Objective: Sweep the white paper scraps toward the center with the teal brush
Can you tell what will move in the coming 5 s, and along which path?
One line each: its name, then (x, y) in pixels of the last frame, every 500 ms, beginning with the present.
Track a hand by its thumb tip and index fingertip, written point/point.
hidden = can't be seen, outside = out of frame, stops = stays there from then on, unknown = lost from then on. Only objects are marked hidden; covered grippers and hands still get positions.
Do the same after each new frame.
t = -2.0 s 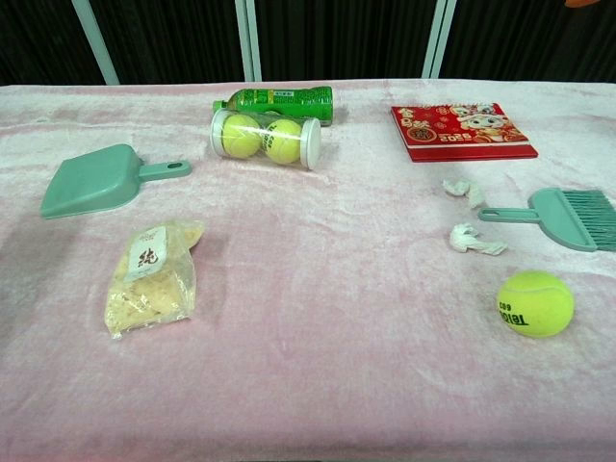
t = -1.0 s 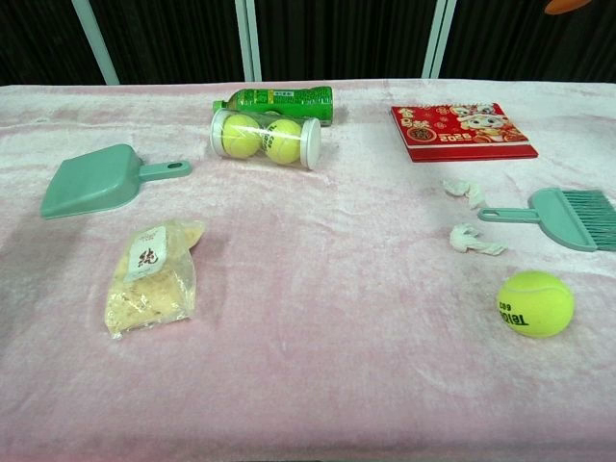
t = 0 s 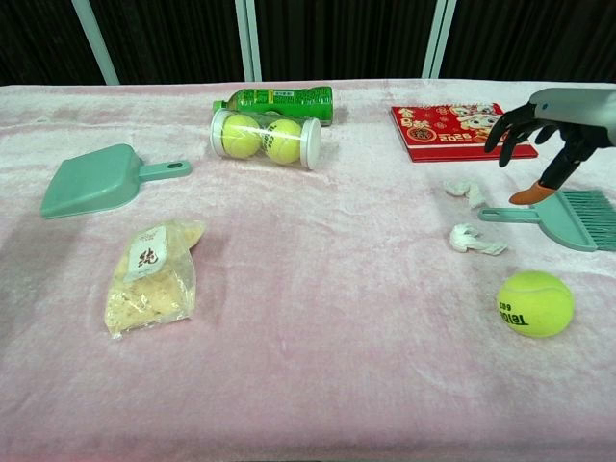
teal hand brush: (563, 218) (563, 218) (563, 218) (563, 218) (561, 217) (549, 213) (520, 219) (476, 217) (427, 195) (437, 127) (526, 153)
white paper scrap: (475, 241) (475, 241) (475, 241) (475, 241) (475, 241) (475, 241) (475, 241) (475, 241) hidden (409, 241) (417, 244)
robot hand: (511, 200)/(486, 150) (501, 209)/(491, 175) (511, 219)/(501, 193) (507, 222)/(502, 203) (506, 215)/(502, 200) (498, 193)/(493, 178) (474, 193)/(469, 177) (434, 185)/(431, 168) (390, 153)/(390, 135) (413, 76)/(417, 56) (489, 122)/(483, 104)

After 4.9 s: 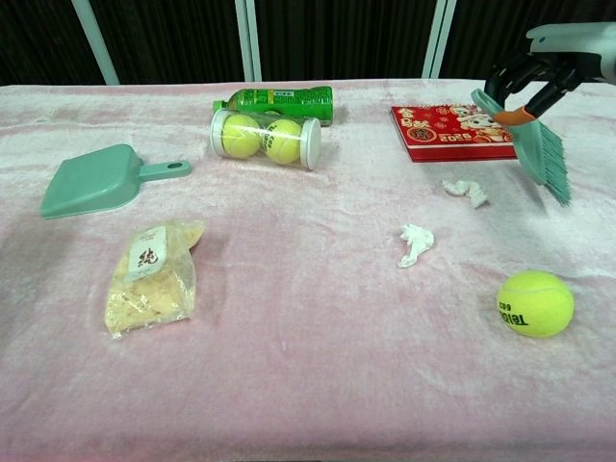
teal hand brush: (532, 148) (499, 169) (456, 178) (399, 181) (448, 162) (438, 209) (378, 161) (372, 126) (485, 145) (538, 177) (544, 200)
white paper scrap: (417, 244) (417, 244) (417, 244) (417, 244) (417, 244) (417, 244) (394, 240) (380, 237) stops
white paper scrap: (466, 192) (465, 192) (454, 194) (417, 198) (402, 212) (402, 212) (370, 210) (350, 209) stops
robot hand: (495, 117)/(489, 100) (464, 137)/(458, 120) (421, 143)/(415, 125) (372, 137)/(362, 112) (419, 127)/(408, 106) (402, 172)/(392, 152) (361, 106)/(355, 90) (362, 65)/(360, 46) (450, 112)/(443, 93) (486, 162)/(475, 146) (493, 194)/(474, 175)

